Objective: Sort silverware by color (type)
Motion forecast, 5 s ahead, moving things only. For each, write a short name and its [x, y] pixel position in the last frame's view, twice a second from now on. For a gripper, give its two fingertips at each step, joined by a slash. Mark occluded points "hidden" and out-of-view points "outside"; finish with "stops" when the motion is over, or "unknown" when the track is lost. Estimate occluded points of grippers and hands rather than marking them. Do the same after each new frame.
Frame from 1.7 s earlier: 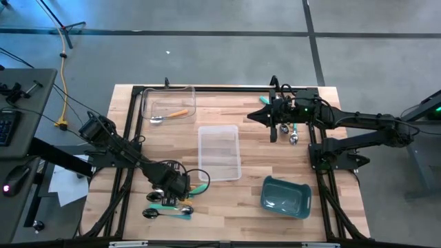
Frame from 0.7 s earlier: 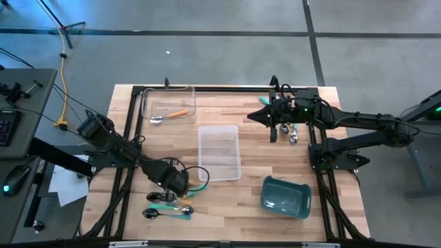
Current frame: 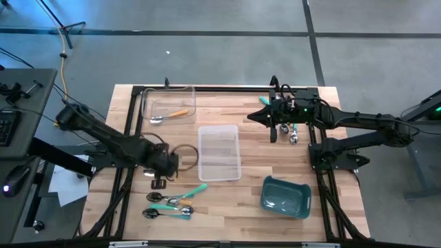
wooden-handled spoon: [161, 172] [181, 138] [192, 121] [195, 116] [197, 112] [186, 99] [174, 94] [171, 107] stops
robot's left gripper: [168, 169]/[168, 170] [188, 135]/[188, 136] [197, 115]/[197, 116] [197, 116]/[197, 117] [198, 113]/[198, 114] [186, 90]/[187, 91] [172, 96]/[173, 97] [173, 106]/[173, 108] [171, 110]/[172, 112] stops
robot's right gripper: [248, 117]/[248, 117] [248, 117]/[248, 117] [248, 120]/[248, 120] [248, 119]/[248, 119] [248, 119]/[248, 119] [247, 119]/[247, 119] [243, 122]/[243, 122] stops

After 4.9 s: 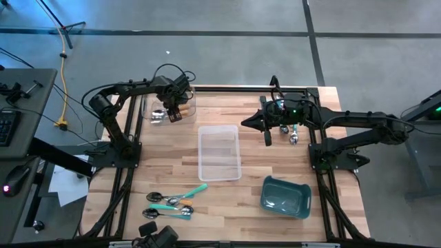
robot's left gripper: [170, 109]/[172, 113] [170, 107]/[172, 112] [178, 82]/[182, 87] [175, 65]/[179, 70] [189, 89]/[189, 93] [188, 109]/[188, 109] stops
robot's right gripper: [242, 123]/[242, 123] [242, 123]/[242, 123] [242, 124]/[242, 124] [242, 124]/[242, 124] [241, 122]/[241, 122] [241, 121]/[241, 121] [241, 121]/[241, 121] [241, 121]/[241, 121] [241, 120]/[241, 116] [241, 116]/[243, 110] [277, 99]/[282, 97]

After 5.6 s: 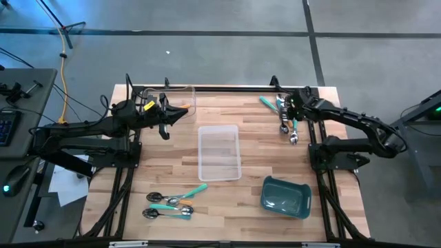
robot's right gripper: [290, 115]/[296, 116] [293, 118]/[299, 119] [291, 118]/[296, 118] [286, 118]/[292, 117] [282, 108]/[287, 108] [280, 110]/[285, 110] stops

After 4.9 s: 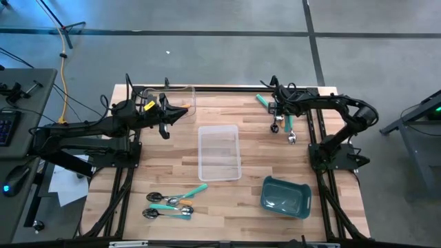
wooden-handled spoon: [280, 110] [280, 110] [280, 110] [281, 103] [278, 98] [261, 103] [243, 108] [235, 111] [233, 113] stops
robot's left gripper: [188, 109]/[188, 109] [188, 110]/[188, 110] [188, 109]/[188, 109] [188, 109]/[188, 109] [188, 110]/[188, 110] [188, 109]/[188, 109] [195, 111]/[195, 111] [197, 113]/[197, 113] [199, 109]/[199, 113] [222, 103]/[223, 111] [233, 105]/[234, 112]
robot's right gripper: [281, 111]/[285, 111] [281, 111]/[284, 111] [282, 112]/[283, 112] [282, 106]/[282, 106] [280, 96]/[281, 96] [260, 106]/[260, 105] [240, 109]/[240, 108] [232, 115]/[232, 114] [232, 114]/[233, 114] [230, 114]/[230, 114] [229, 116]/[229, 115]

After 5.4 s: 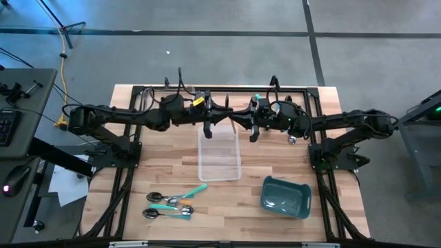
wooden-handled spoon: [230, 114] [221, 110] [209, 108] [193, 113] [186, 115] [187, 117] [187, 116] [181, 100] [171, 91] [172, 100] [173, 102]
robot's left gripper: [233, 109]/[233, 110] [232, 109]/[232, 110] [208, 106]/[208, 106] [188, 109]/[188, 110] [189, 114]/[189, 115] [189, 114]/[189, 115] [189, 113]/[189, 113] [184, 92]/[184, 92] [172, 94]/[172, 94] [172, 104]/[172, 105] [175, 103]/[175, 103]
robot's right gripper: [229, 116]/[229, 115] [230, 117]/[230, 114] [240, 111]/[241, 103] [245, 124]/[243, 114] [244, 123]/[244, 122] stops

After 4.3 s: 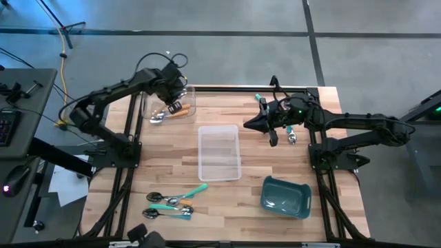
robot's left gripper: [172, 101]/[173, 101] [173, 105]/[173, 106] [176, 104]/[176, 104] [175, 106]/[176, 106] [175, 105]/[176, 107] [175, 104]/[175, 108] [173, 102]/[174, 108] [174, 89]/[175, 95] [182, 73]/[185, 79] [183, 74]/[185, 79] [198, 105]/[197, 113]

